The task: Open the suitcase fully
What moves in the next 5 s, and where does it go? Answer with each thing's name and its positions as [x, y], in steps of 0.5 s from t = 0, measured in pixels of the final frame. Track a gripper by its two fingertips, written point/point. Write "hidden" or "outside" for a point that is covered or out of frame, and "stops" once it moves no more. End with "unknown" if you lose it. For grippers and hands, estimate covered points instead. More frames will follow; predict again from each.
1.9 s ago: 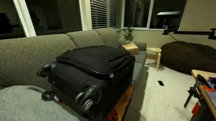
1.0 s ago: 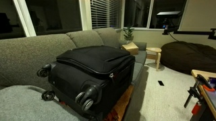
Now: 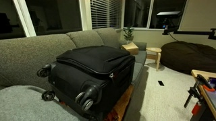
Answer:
black robot gripper: outside outside outside [184, 21]/[182, 18] [177, 33]/[177, 29] [171, 43]/[172, 38] [164, 55]/[167, 48] [162, 64]/[165, 56] [161, 65]/[164, 57] [153, 69]/[158, 61] [142, 70]/[149, 61]

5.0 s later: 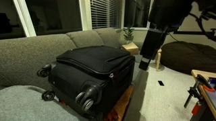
black robot gripper: [142, 70]/[149, 61] [138, 75]/[145, 65] [136, 80]/[143, 69] [134, 84]/[142, 73] [131, 87]/[140, 75] [125, 87]/[134, 76] [118, 87]/[129, 76] [113, 85]/[124, 76] [110, 87]/[122, 78] [109, 87]/[119, 79] [108, 86]/[117, 81]

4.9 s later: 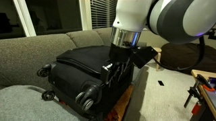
black robot gripper: [107, 87]/[117, 80] [110, 84]/[114, 82] [112, 84]/[114, 83] [113, 83]/[115, 82] [115, 82]/[117, 82] [117, 81]/[119, 80] [122, 76]/[124, 75] [127, 71]/[129, 71] [129, 69]/[131, 69] [132, 68]/[133, 68] [134, 68]/[136, 68]

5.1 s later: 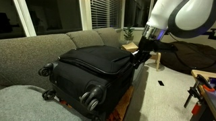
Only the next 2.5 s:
black robot gripper: [134, 69]/[136, 68] [136, 67]/[138, 67] [133, 60]/[135, 60] [131, 57]/[134, 57] [131, 56]/[135, 57] [130, 55]/[135, 57]

